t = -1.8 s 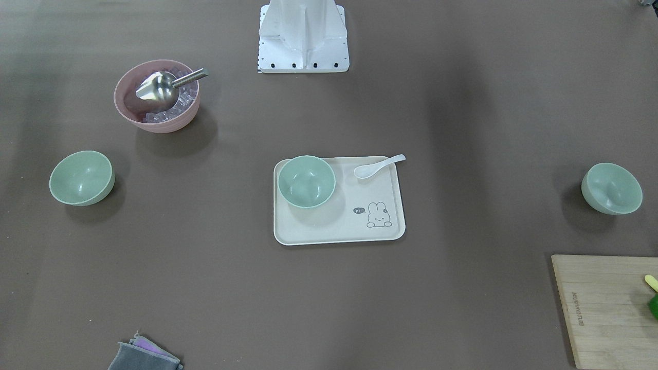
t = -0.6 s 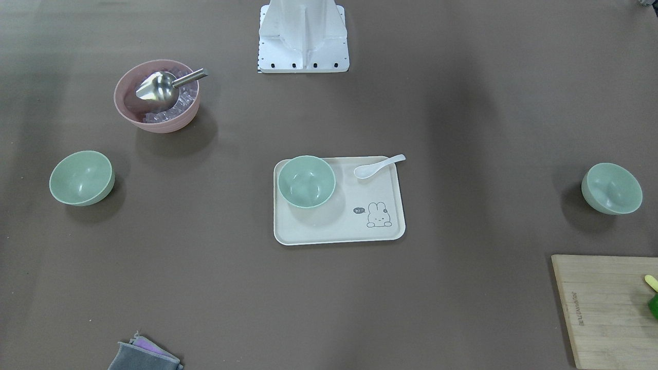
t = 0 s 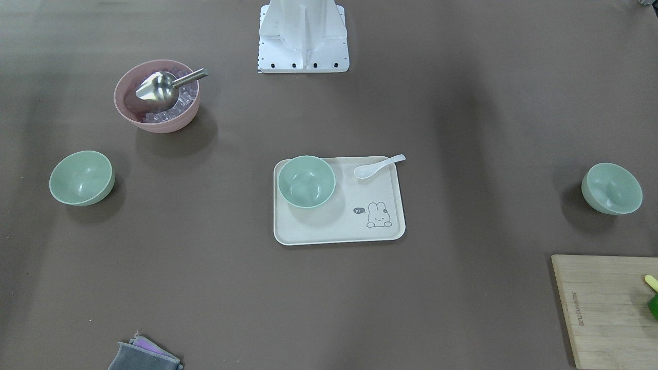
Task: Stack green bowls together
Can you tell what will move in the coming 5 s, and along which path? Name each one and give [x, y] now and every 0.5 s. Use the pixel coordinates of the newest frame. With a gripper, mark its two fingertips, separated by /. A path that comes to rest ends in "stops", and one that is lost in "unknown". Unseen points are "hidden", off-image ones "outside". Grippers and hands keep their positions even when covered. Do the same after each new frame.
green bowl: [612, 189] [612, 189] [612, 189] [612, 189] [612, 189] [612, 189] [609, 189] [590, 188] [535, 183] [443, 174] [350, 166]
robot's left gripper: outside outside outside/[654, 178] outside/[631, 187] [654, 193]/[631, 189] [644, 192]/[629, 189] [640, 192]/[627, 189] [622, 194]/[620, 194] [563, 177]/[561, 177] [446, 160]/[445, 160] [366, 153]/[364, 154]
robot's right gripper: outside [17, 142]/outside [34, 152]/outside stops

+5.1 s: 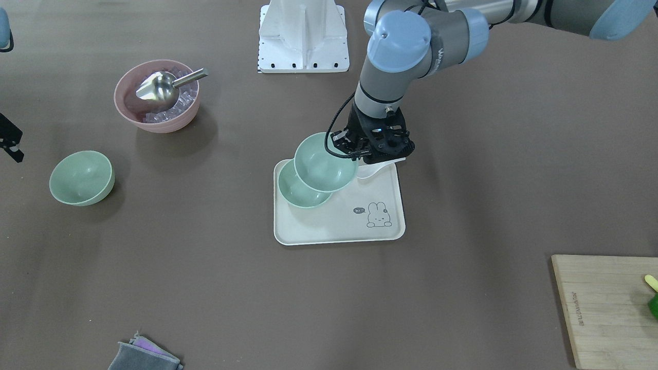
green bowl: [325, 163] [318, 167] [310, 171] [303, 176] [303, 178] stops
robot's left gripper: [355, 154]/[354, 154] [336, 156]/[335, 157] [332, 162]/[330, 162] [331, 166]/[330, 167] [332, 168]/[331, 168] [332, 172]/[331, 172] [332, 173]/[331, 173] [343, 173]/[320, 177] [388, 164]/[350, 167] [528, 165]/[485, 161] [635, 147]/[595, 140]
robot's right gripper: [31, 152]/outside [32, 153]/outside [32, 153]/outside [32, 153]/outside [32, 153]/outside [32, 153]/outside [33, 153]/outside [33, 153]/outside [31, 156]/outside [36, 162]/outside [57, 167]/[21, 168]

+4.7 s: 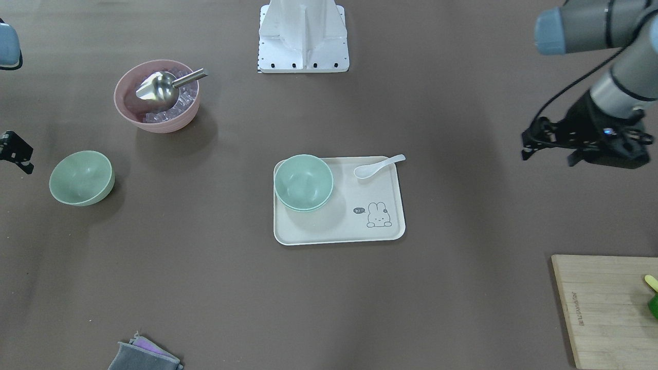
green bowl: [82, 179] [82, 179] [82, 179] [89, 180] [104, 184] [118, 187] [183, 178] [247, 169] [298, 163] [304, 165] [307, 167]
robot's left gripper: [590, 158]/[549, 151] [646, 144]/[606, 137] [650, 142]/[610, 134] [651, 143]/[610, 134] [651, 142]/[611, 134] [651, 141]/[611, 133] [651, 142]/[611, 134] [650, 140]/[611, 133] [651, 138]/[612, 130] stops
robot's right gripper: [46, 164]/[6, 166] [66, 169]/[33, 169] [79, 173]/[58, 172] [78, 173]/[64, 173] [79, 172]/[76, 172] [117, 184]/[115, 184] [202, 177]/[200, 177] [252, 160]/[250, 160] [274, 160]/[272, 160] [280, 160]/[278, 160] [282, 161]/[280, 161]

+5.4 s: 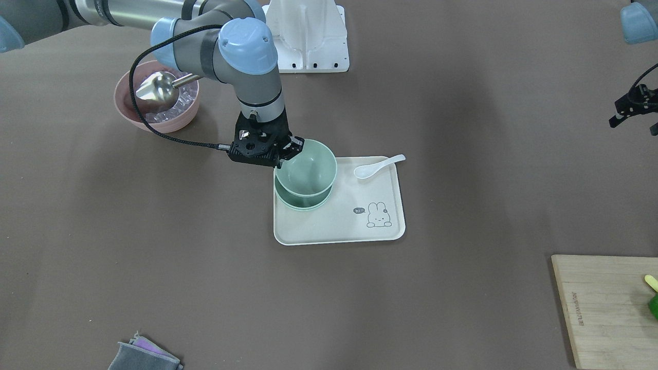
robot's left gripper: [651, 132]/[613, 124] [651, 132]/[613, 124] [651, 132]/[613, 124] [650, 132]/[612, 124] [650, 132]/[612, 125] [650, 133]/[612, 125] [650, 132]/[612, 125] [650, 133]/[612, 125] [650, 133]/[612, 125] [651, 131]/[614, 125] outside/[628, 120]
robot's right gripper: [280, 163]/[278, 163] [275, 169]/[274, 169] [276, 171]/[274, 171] [277, 173]/[275, 173] [277, 172]/[276, 171] [276, 173]/[274, 172] [278, 173]/[277, 173] [282, 176]/[280, 176] [297, 173]/[271, 171] [261, 186]/[221, 185] [148, 178]/[101, 182]

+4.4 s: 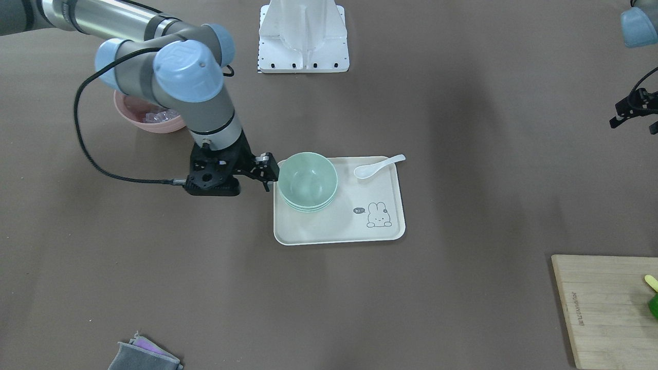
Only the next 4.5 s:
robot's left gripper: [650, 131]/[614, 125] outside/[625, 122] outside outside outside stops
robot's right gripper: [270, 184]/[231, 182] [163, 181]/[117, 184] [24, 145]/outside outside outside outside outside outside stops

